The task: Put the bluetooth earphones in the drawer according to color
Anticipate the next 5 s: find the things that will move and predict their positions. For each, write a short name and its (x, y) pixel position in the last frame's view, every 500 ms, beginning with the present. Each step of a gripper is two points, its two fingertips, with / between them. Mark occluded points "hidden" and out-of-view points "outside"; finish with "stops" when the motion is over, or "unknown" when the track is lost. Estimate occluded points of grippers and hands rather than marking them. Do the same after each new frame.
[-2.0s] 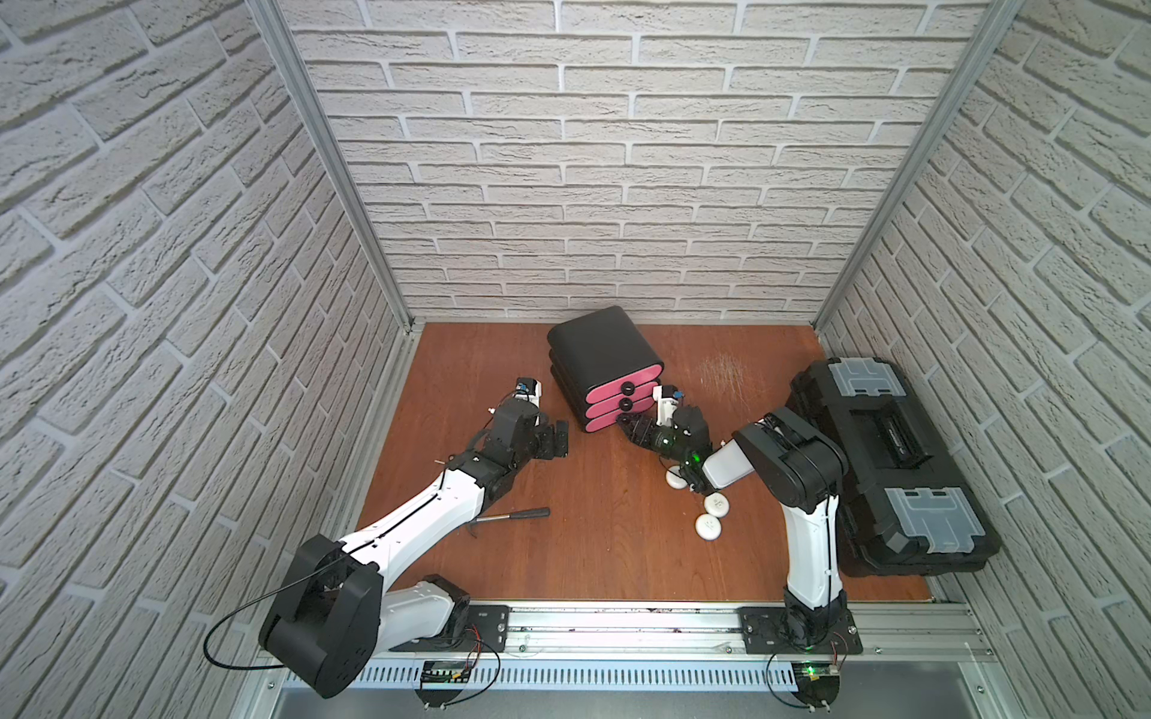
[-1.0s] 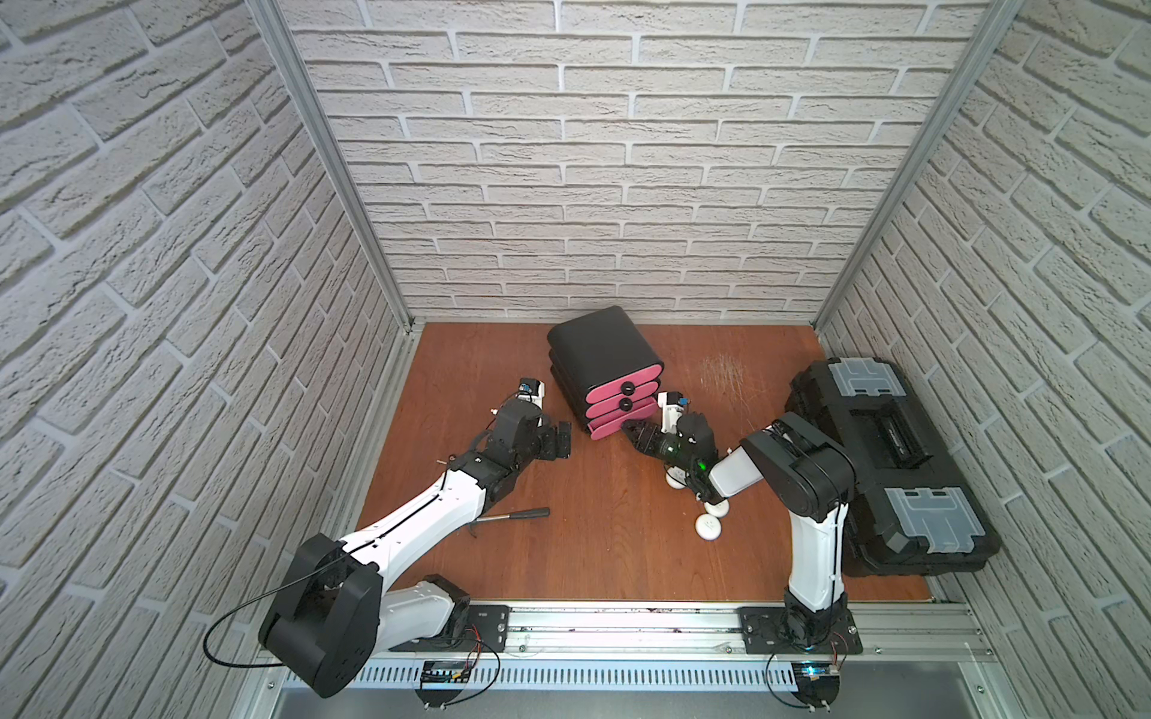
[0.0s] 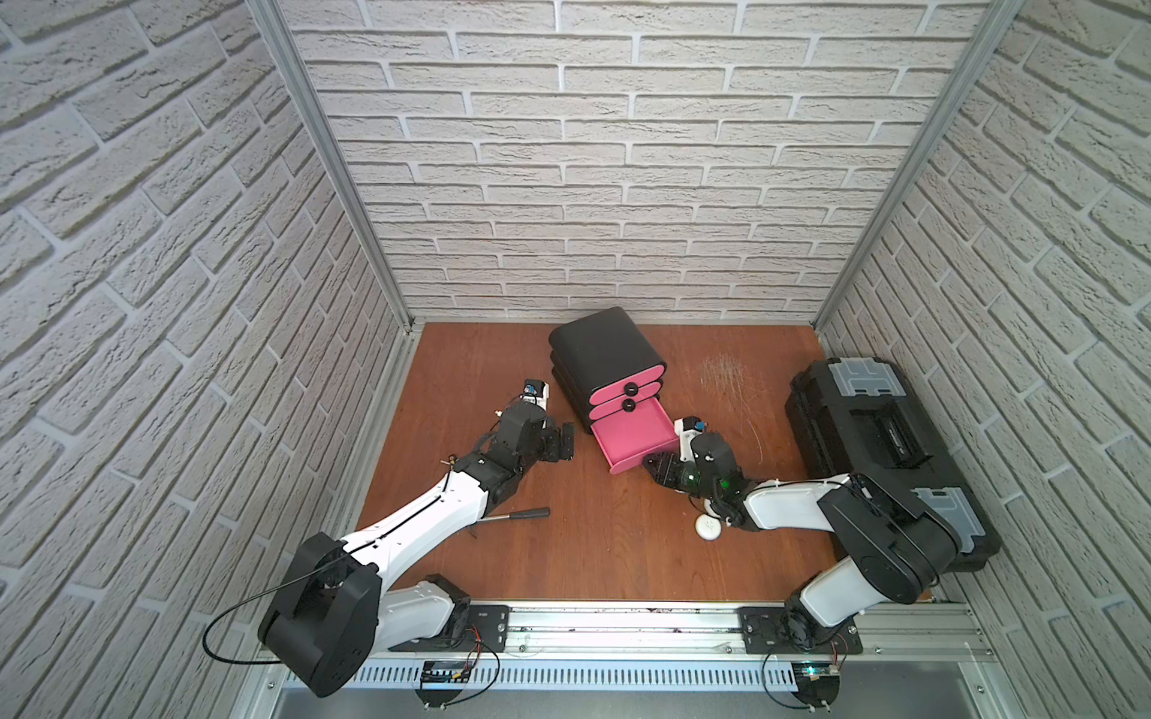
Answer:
round white earphone case: (716, 505) (716, 505) (716, 505) (716, 505) hidden hidden hidden hidden (674, 446) (664, 445) (658, 448)
robot's left gripper: (533, 425)/(574, 426) (535, 426)/(577, 428) (559, 419)/(602, 427) (576, 451)/(619, 464) (554, 453)/(597, 463) stops
robot's right gripper: (644, 461)/(653, 464) (651, 469)/(661, 471) (662, 462)/(684, 465) (698, 481)/(732, 486) (704, 501)/(738, 507) (700, 499)/(730, 505) (706, 498)/(728, 503) (689, 456)/(711, 459) (659, 436)/(679, 437) (646, 435)/(670, 437) (648, 425)/(685, 427)

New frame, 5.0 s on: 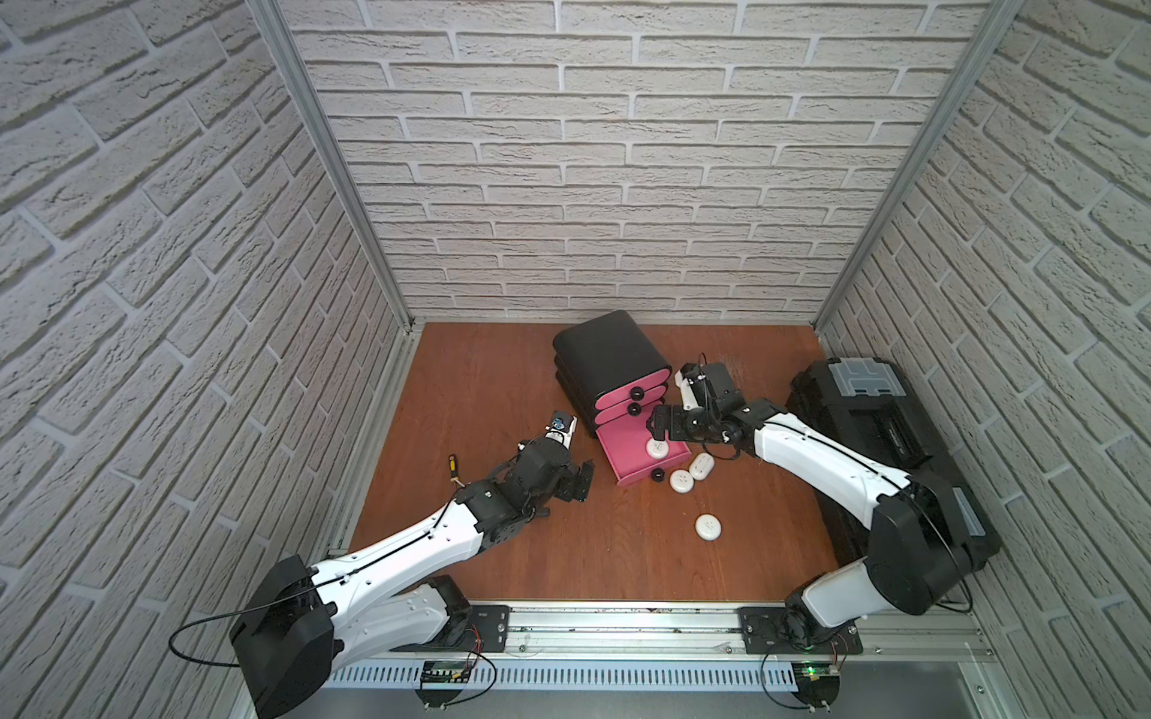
robot's left gripper: (550, 451)/(593, 461) (611, 466)/(655, 484) (668, 485)/(710, 508) (683, 501)/(722, 525) (694, 512)/(729, 534) (689, 514)/(725, 538) (688, 517)/(716, 536) (693, 518)/(714, 532) (678, 499)/(700, 512) (629, 452)/(650, 462) (618, 450)/(639, 458)
robot's right gripper: (648, 425)/(685, 427) (691, 447)/(734, 449) (750, 458)/(798, 474) (761, 458)/(809, 478) (761, 459)/(808, 479) (759, 458)/(807, 479) (760, 458)/(807, 479) (759, 459)/(805, 480) (757, 459)/(803, 480) (752, 459)/(798, 479) (743, 458)/(788, 476)

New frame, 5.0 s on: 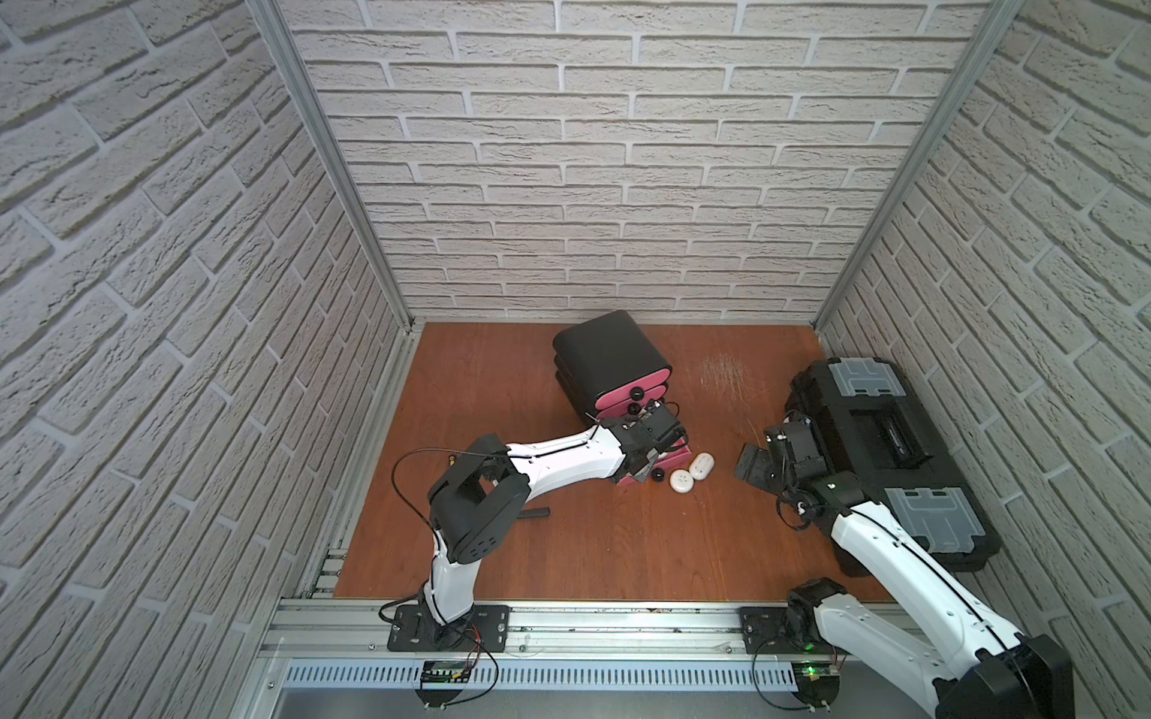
oval white earphone case: (701, 466) (701, 466) (701, 466) (701, 466) (701, 466) (706, 467) (712, 469) (712, 469) hidden (668, 432) (648, 430)
robot's left gripper: (618, 450)/(639, 458) (613, 449)/(643, 461) (602, 438)/(645, 458) (537, 444)/(582, 455) (536, 440)/(581, 449) (538, 442)/(582, 452) (540, 443)/(584, 453) (537, 442)/(582, 451) (530, 442)/(575, 450) stops
robot's right gripper: (743, 458)/(788, 476) (735, 463)/(779, 479) (725, 464)/(760, 474) (715, 470)/(746, 477) (702, 460)/(733, 466) (694, 459)/(724, 465) (701, 463)/(732, 469) (703, 469)/(721, 471) (697, 450)/(714, 452) (653, 427)/(668, 429) (641, 422)/(656, 425)

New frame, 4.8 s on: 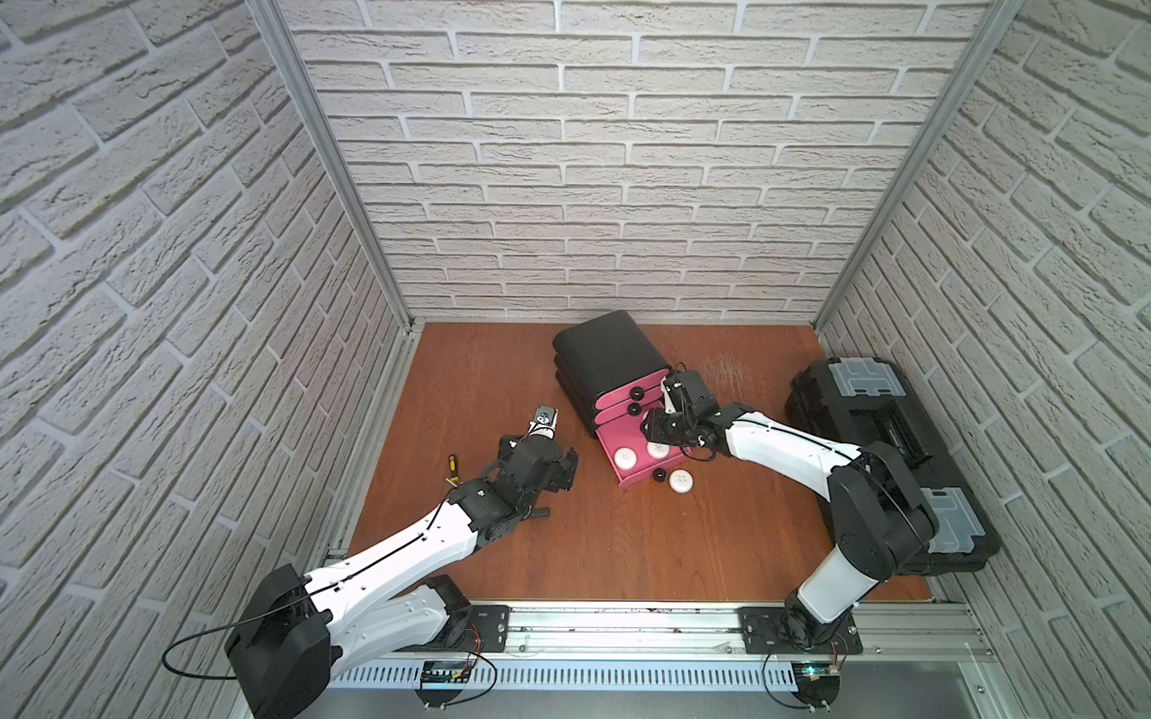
robot's right gripper: (643, 427)/(658, 429) (638, 422)/(653, 427) (638, 417)/(662, 424) (657, 442)/(682, 446) (668, 477)/(693, 478) (659, 488)/(688, 486) (653, 492)/(684, 489) (643, 490)/(679, 484) (655, 484)/(691, 480) (663, 486)/(696, 484) (667, 486)/(697, 484)

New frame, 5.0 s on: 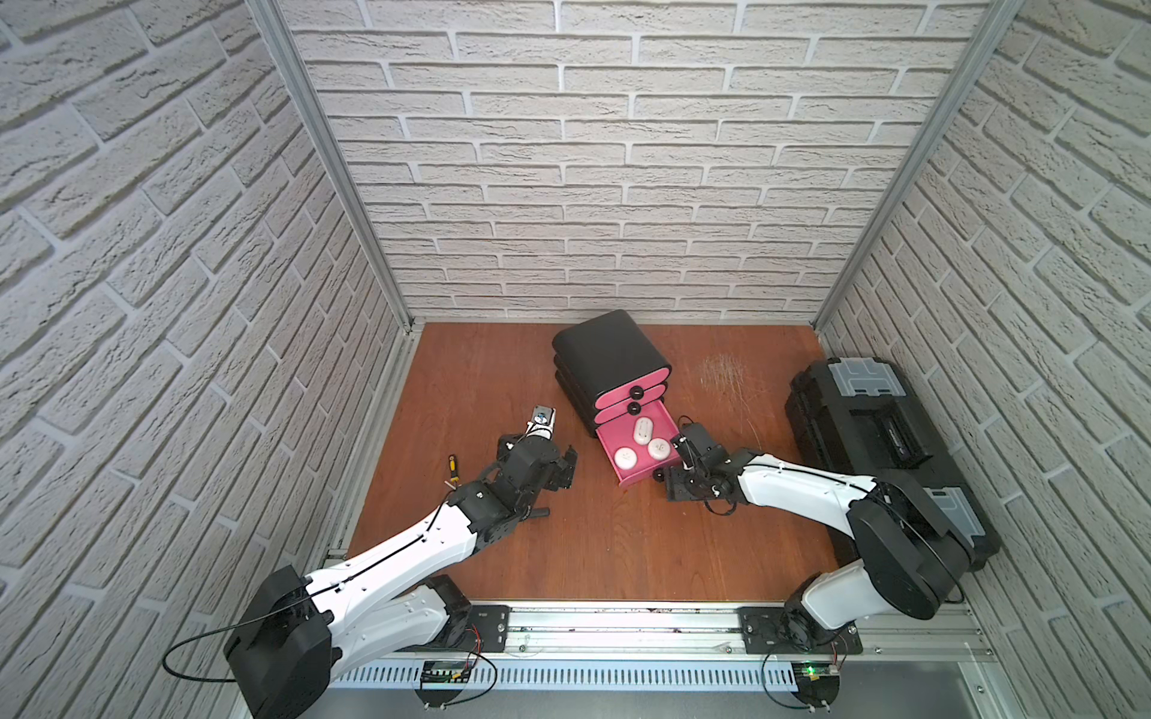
robot's right gripper: (667, 486)/(697, 484) (669, 483)/(698, 482) (669, 480)/(697, 479) (667, 475)/(695, 474) (677, 479)/(691, 479) (671, 492)/(700, 490) (669, 499)/(696, 496) (672, 501)/(693, 498) (659, 475)/(680, 473) (628, 444)/(648, 443) (612, 429)/(631, 428)

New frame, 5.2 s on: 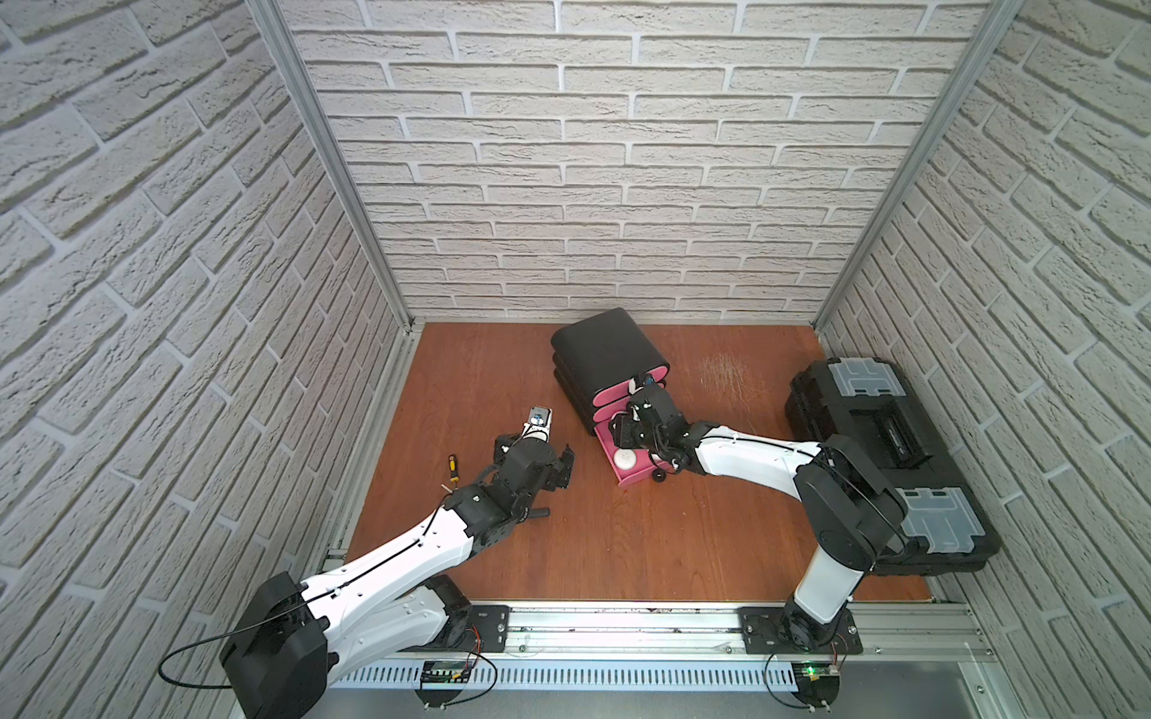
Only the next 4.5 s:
robot's left gripper: (522, 440)/(567, 446) (522, 440)/(567, 445) (521, 424)/(567, 424) (513, 357)/(559, 350) (532, 334)/(575, 329) (567, 341)/(607, 343) stops
robot's right gripper: (610, 425)/(629, 425) (609, 427)/(635, 427) (641, 452)/(666, 452) (665, 484)/(689, 486) (666, 493)/(687, 495) (656, 493)/(675, 495) (650, 474)/(661, 476) (646, 447)/(657, 449) (640, 428)/(649, 430) (675, 455)/(681, 457)

